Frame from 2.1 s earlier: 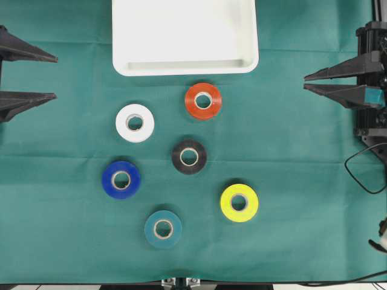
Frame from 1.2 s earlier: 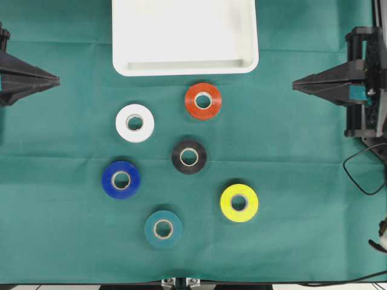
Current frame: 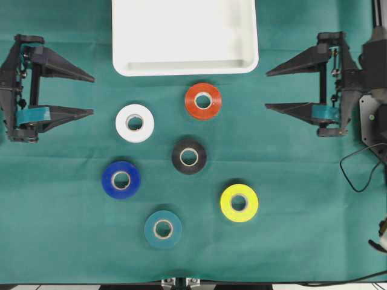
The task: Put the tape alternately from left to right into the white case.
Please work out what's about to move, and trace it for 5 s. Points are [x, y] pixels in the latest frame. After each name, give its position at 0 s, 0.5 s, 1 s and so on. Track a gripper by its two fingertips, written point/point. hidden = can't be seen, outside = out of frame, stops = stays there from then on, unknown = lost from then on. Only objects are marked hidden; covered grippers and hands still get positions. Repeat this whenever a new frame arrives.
robot's left gripper: [93, 70]/[90, 121] [105, 72]/[104, 120] [119, 80]/[119, 124] [126, 84]/[127, 127] [128, 85]/[129, 127] stops
robot's right gripper: [269, 109]/[269, 71] [251, 114]/[252, 77] [236, 118]/[237, 84] [224, 122]/[226, 90] [212, 124]/[214, 93] [207, 124]/[209, 93] [205, 125]/[207, 94] [202, 127]/[204, 97] [200, 124]/[203, 95] [200, 114]/[201, 102] [199, 118]/[200, 107]

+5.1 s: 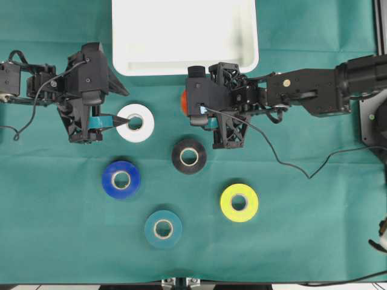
red tape roll: [200, 101] [197, 90] [195, 74] [191, 42] [188, 35] [187, 37] [183, 45] stops
robot's right gripper: [196, 120]/[197, 108] [196, 120]/[197, 107] [190, 92]/[192, 79] [184, 57]/[187, 45] [181, 53]/[184, 42] [177, 61]/[184, 32] [177, 60]/[184, 33] [176, 66]/[182, 39] [186, 101]/[187, 71] [196, 121]/[195, 92] [195, 122]/[194, 92]

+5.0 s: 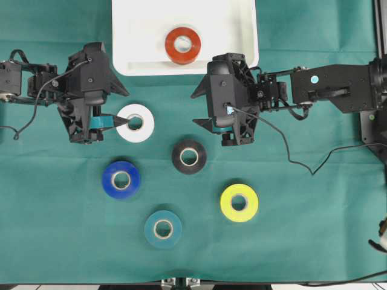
white tape roll: [135, 123] [135, 123] [135, 123] [135, 123] [137, 121] [141, 117] [146, 112] [146, 87] [142, 54] [143, 49] [145, 48]
robot's left gripper: [129, 87]/[130, 129] [131, 90]/[133, 130] [137, 94]/[140, 133] [137, 94]/[140, 126] [137, 111]/[138, 114] [140, 113]/[140, 116] [151, 96]/[152, 99] [150, 72]/[150, 75] [141, 30]/[142, 33] [146, 31]/[146, 34] [142, 13]/[149, 51]

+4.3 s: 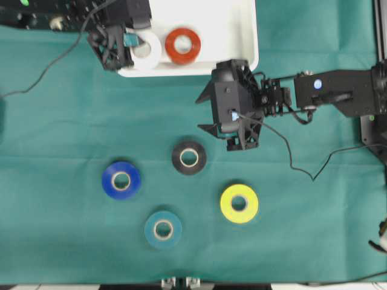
robot's left gripper: [145, 34]/[145, 37] [144, 24]/[147, 41] [141, 10]/[148, 51] [145, 23]/[149, 65] [147, 73]/[145, 115] [142, 96]/[140, 137] stops
robot's right gripper: [200, 127]/[198, 98] [199, 127]/[198, 98] [199, 127]/[198, 98] [199, 127]/[198, 98] [199, 130]/[198, 101] [199, 131]/[198, 102] [200, 140]/[198, 111] [195, 155]/[194, 127] [188, 158]/[189, 131] [186, 160]/[188, 134] [185, 159]/[187, 134]

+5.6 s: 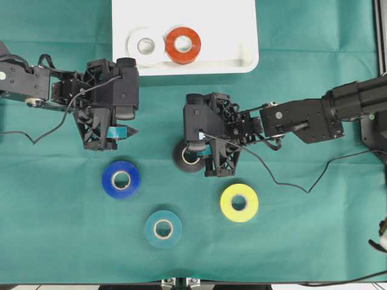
black tape roll: [190, 155] [190, 149] [184, 120] [187, 80] [188, 43] [187, 19] [188, 4] [188, 1] [185, 4] stops
robot's right gripper: [186, 149]/[187, 138] [186, 142]/[187, 130] [181, 113]/[182, 101] [183, 63]/[186, 51] [187, 34]/[191, 23] [187, 9]/outside outside outside outside [184, 2]/outside [190, 42]/[199, 14]

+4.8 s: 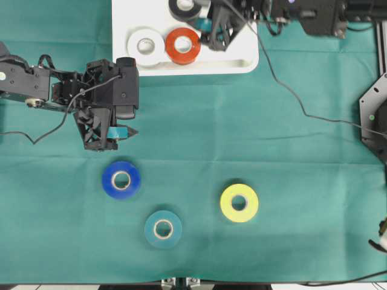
robot's left gripper: [139, 96]/[138, 137] [139, 96]/[138, 137] [139, 96]/[138, 137] [139, 96]/[138, 137] [134, 109]/[134, 150] [122, 132]/[123, 172] [119, 143]/[121, 181] [124, 145]/[126, 183] [124, 156]/[125, 173] [125, 164]/[125, 166] [119, 163]/[119, 165]
robot's right gripper: [186, 23]/outside [195, 68]/[202, 39] [204, 104]/[206, 74] [205, 108]/[206, 77] stops

